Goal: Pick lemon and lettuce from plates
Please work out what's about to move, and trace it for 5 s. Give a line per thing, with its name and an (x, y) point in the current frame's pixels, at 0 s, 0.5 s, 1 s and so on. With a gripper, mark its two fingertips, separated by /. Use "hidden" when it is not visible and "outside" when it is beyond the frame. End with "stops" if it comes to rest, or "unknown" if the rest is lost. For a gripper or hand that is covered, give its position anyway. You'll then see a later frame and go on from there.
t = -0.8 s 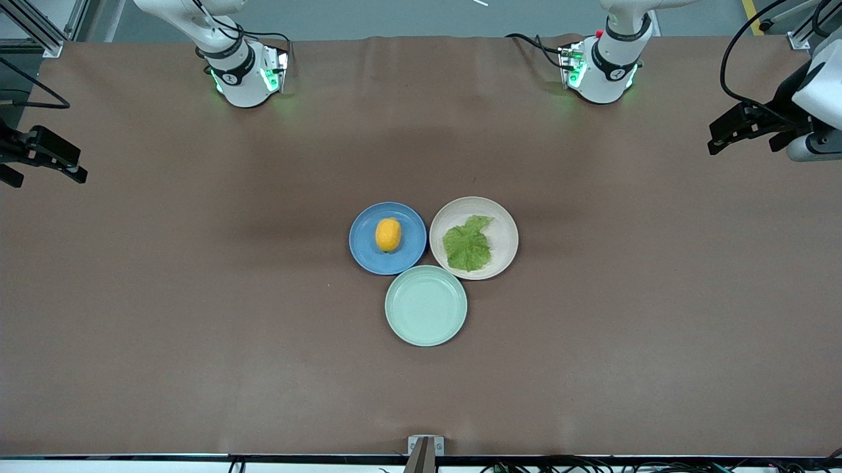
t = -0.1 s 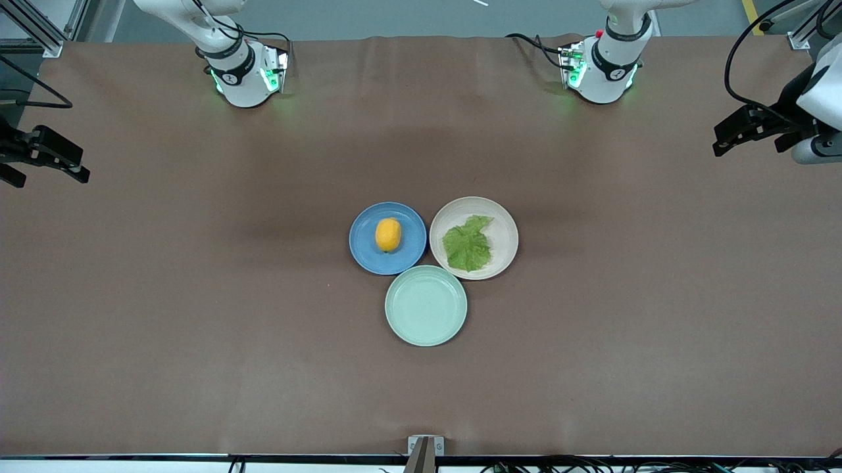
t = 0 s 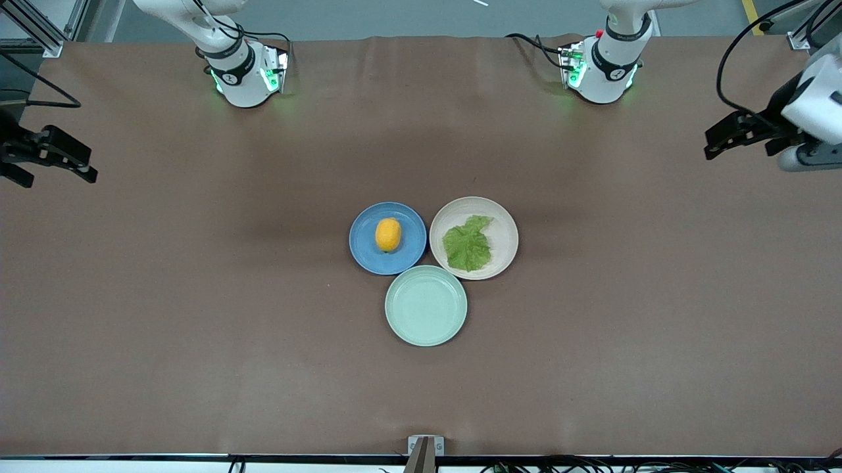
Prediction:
yellow lemon: (388, 235) (388, 235) (388, 235) (388, 235) (388, 235) (388, 235) (388, 235) (381, 236) (293, 249) (206, 262) (164, 269)
green lettuce leaf: (467, 244) (467, 244) (467, 244) (467, 244) (467, 245) (478, 247) (529, 253) (594, 266) (604, 274) (614, 282) (618, 285)
robot's left gripper: (707, 156)/(763, 152) (595, 200)/(639, 186) (511, 230)/(538, 208) (476, 244)/(491, 223) (476, 247)/(486, 233) (485, 249)/(486, 248) (537, 254)/(538, 253) (609, 271)/(610, 269) (629, 281)/(630, 280) (631, 291)/(640, 277) (650, 286)/(673, 254)
robot's right gripper: (35, 182)/(94, 178) (162, 193)/(215, 191) (253, 190)/(303, 186) (337, 206)/(377, 201) (358, 214)/(394, 211) (364, 232)/(398, 231) (376, 234)/(403, 232) (380, 237)/(401, 235) (307, 236)/(332, 235) (194, 257)/(220, 255) (152, 259)/(176, 258)

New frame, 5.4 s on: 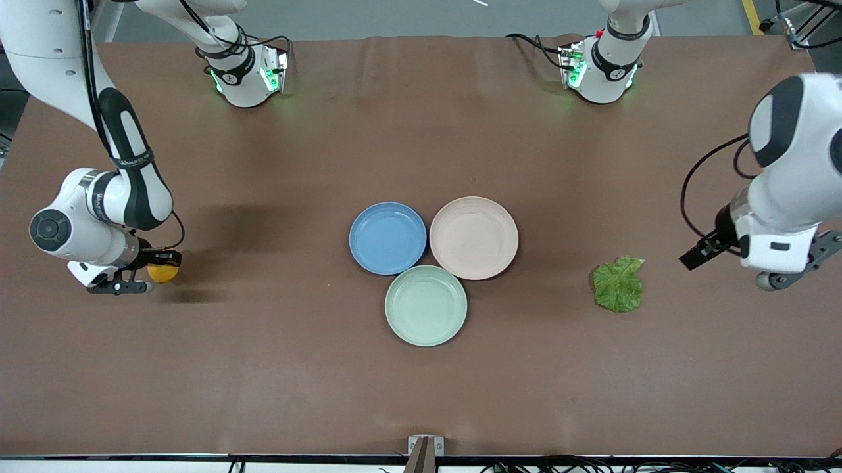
robot's left gripper: (688, 260)/(725, 232) (723, 221)/(773, 201) (736, 191)/(795, 180) (720, 174)/(776, 166) (722, 162)/(779, 154) (709, 160)/(766, 156) (686, 160)/(742, 161) (685, 159)/(740, 164) (686, 160)/(742, 164) (686, 158)/(741, 163) (693, 158)/(750, 159)
robot's right gripper: (152, 263)/(175, 263) (154, 267)/(176, 267) (124, 255)/(163, 254) (97, 220)/(142, 215) (66, 182)/(116, 179) (47, 166)/(102, 164) (29, 164)/(86, 163) (29, 165)/(86, 163) stops

